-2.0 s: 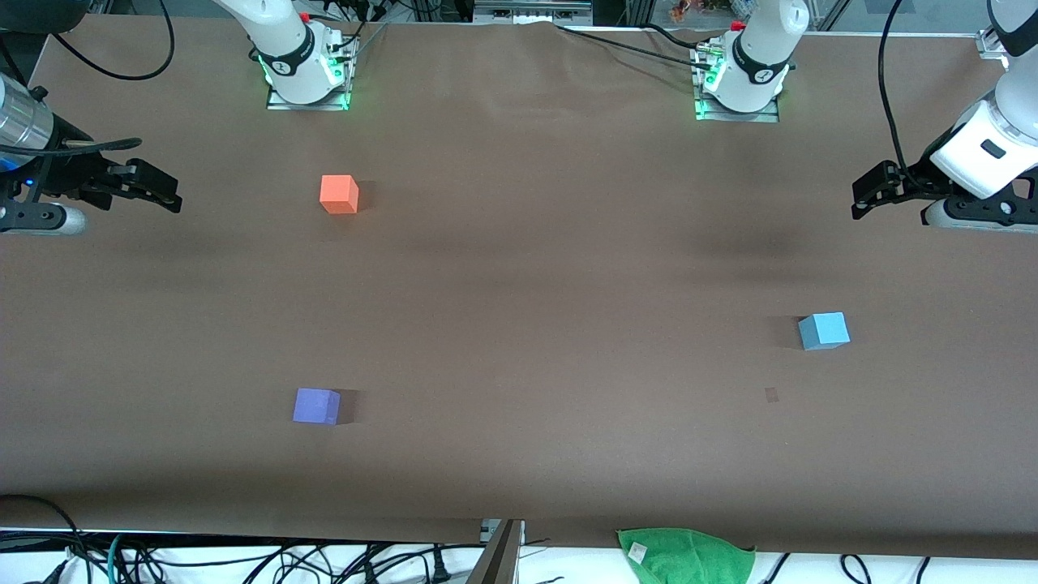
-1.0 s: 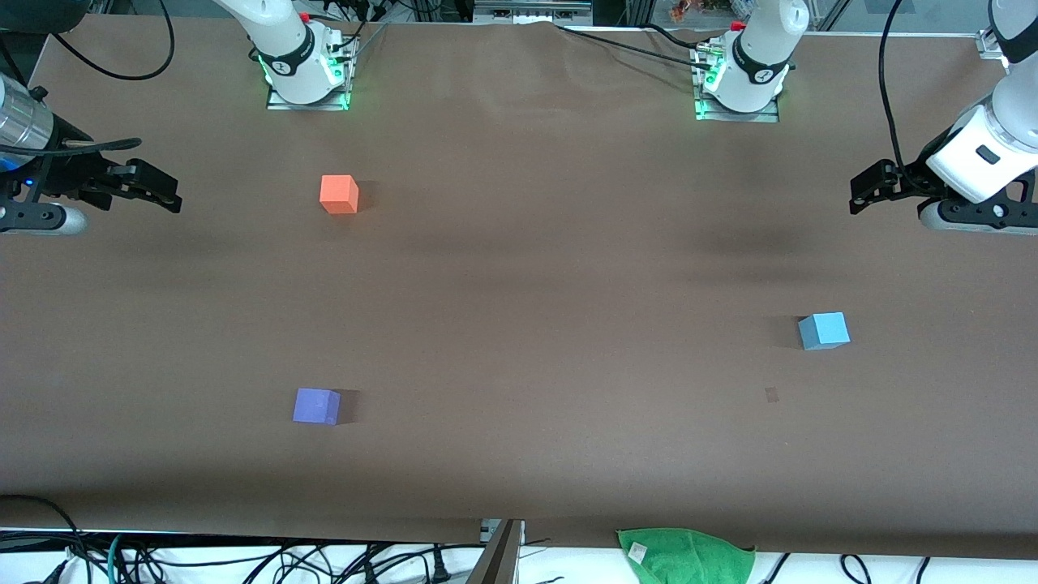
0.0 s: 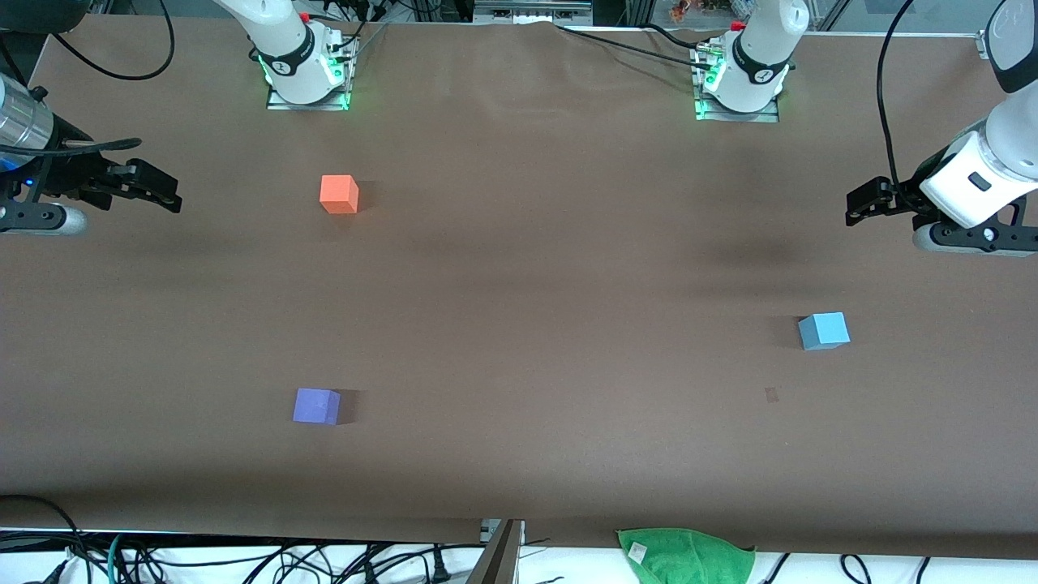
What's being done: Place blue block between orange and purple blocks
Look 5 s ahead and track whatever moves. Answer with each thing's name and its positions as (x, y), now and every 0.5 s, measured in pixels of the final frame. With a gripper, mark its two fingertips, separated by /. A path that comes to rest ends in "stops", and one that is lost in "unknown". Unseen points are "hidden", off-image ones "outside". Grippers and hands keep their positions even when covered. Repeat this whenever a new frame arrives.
light blue block: (824, 331) (824, 331) (824, 331) (824, 331) (824, 331) (824, 331) (824, 331) (820, 328) (770, 314) (657, 290) hidden
robot's left gripper: (849, 219)/(911, 224) (849, 217)/(910, 222) (855, 222)/(916, 225) (864, 310)/(917, 307) (826, 334)/(873, 334) (809, 331)/(853, 331) (801, 334)/(838, 333) (806, 337)/(832, 337) (765, 310)/(795, 313) (619, 281)/(648, 282) (518, 277)/(545, 276)

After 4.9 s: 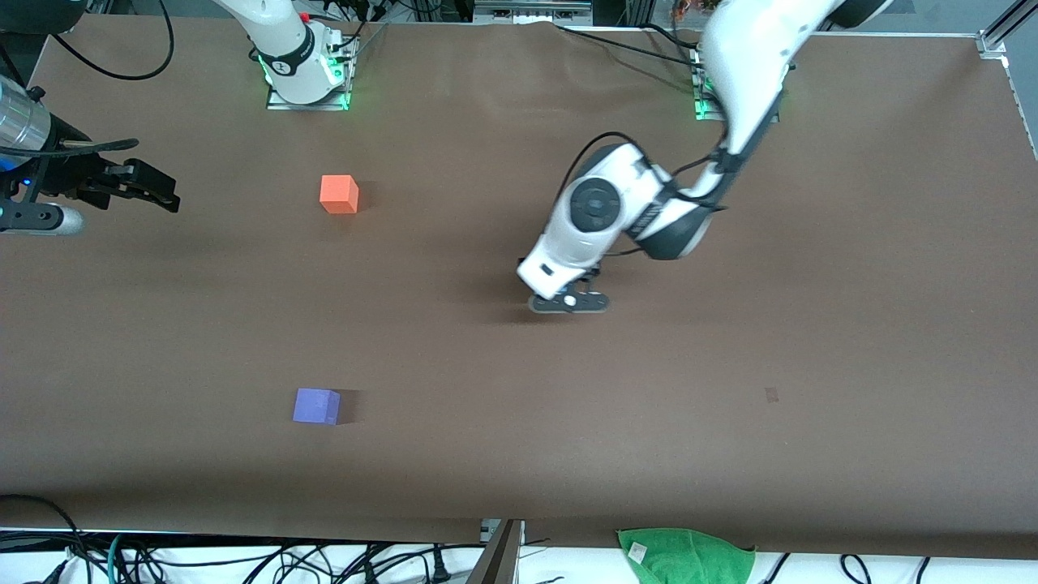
light blue block: hidden hidden hidden (513, 269) (513, 269) (513, 269) (513, 269) (513, 269) (513, 269) (499, 275) (422, 294)
robot's left gripper: (537, 279)/(564, 279) (498, 270)/(523, 270) (490, 274)/(529, 274) (530, 259)/(578, 254) (669, 260)/(727, 257) (793, 235)/(857, 235) (852, 227)/(916, 228) (859, 213)/(922, 213) (858, 208)/(920, 207) stops
robot's right gripper: (111, 203)/(174, 206) (112, 204)/(175, 207) (110, 227)/(173, 231) (146, 247)/(204, 250) (290, 272)/(341, 269) (457, 270)/(502, 273) (498, 272)/(540, 272) (488, 275)/(531, 276) (487, 271)/(526, 272) (490, 275)/(515, 276) (412, 290)/(439, 290)

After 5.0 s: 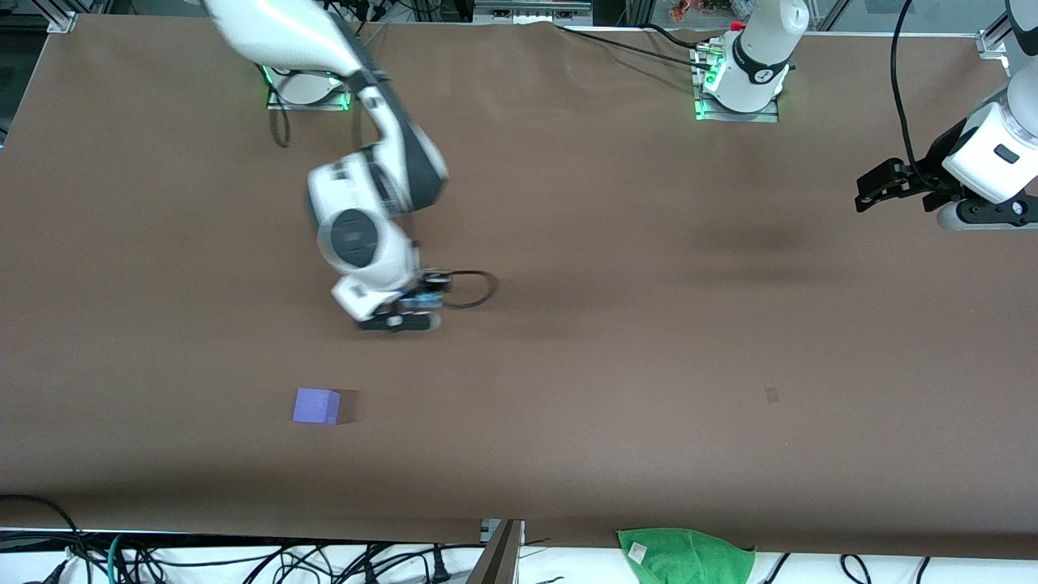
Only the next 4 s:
light blue block: (422, 294) (360, 286) (324, 285) stops
robot's right gripper: (412, 290)/(439, 290) (305, 284)/(331, 285) (311, 282)/(336, 284) (316, 290)/(341, 291) (309, 294)/(348, 295) (297, 284)/(342, 285) (225, 244)/(280, 240) (143, 210)/(201, 209) (136, 194)/(196, 194)

